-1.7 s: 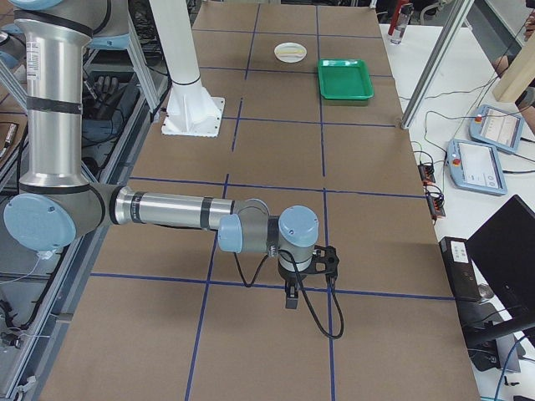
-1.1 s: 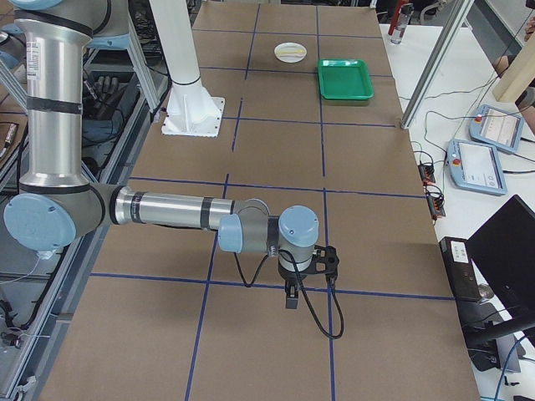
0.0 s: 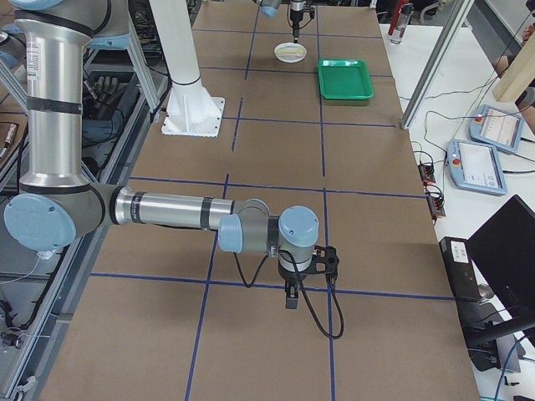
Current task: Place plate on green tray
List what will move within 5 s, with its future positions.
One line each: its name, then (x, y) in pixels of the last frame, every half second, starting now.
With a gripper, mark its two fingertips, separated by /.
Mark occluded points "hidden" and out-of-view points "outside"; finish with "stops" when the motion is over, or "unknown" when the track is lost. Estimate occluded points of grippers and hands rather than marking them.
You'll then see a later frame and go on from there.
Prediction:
white plate with cutlery: (290, 53) (290, 53) (290, 53) (290, 53) (290, 51) (290, 49) (299, 47) (310, 47) (324, 56) (337, 65) (346, 72)
robot's left gripper: (293, 40)/(293, 47) (290, 44)/(290, 51) (290, 47)/(290, 52) (290, 49)/(290, 52) (289, 50)/(289, 50) (289, 45)/(289, 45) (290, 40)/(290, 40) (309, 44)/(309, 44) (327, 53)/(328, 53) (333, 64)/(333, 65) (333, 69)/(333, 70)

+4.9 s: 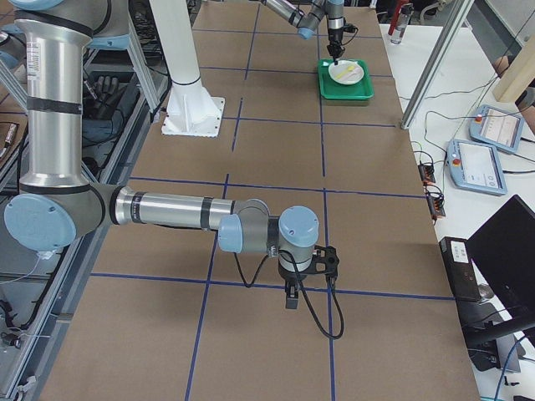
robot's left gripper: (333, 69)/(334, 69) (330, 69)/(334, 70) (330, 52)/(336, 54) (337, 27)/(338, 32) (331, 7)/(330, 14) outside/(313, 8) outside/(301, 5) outside stops

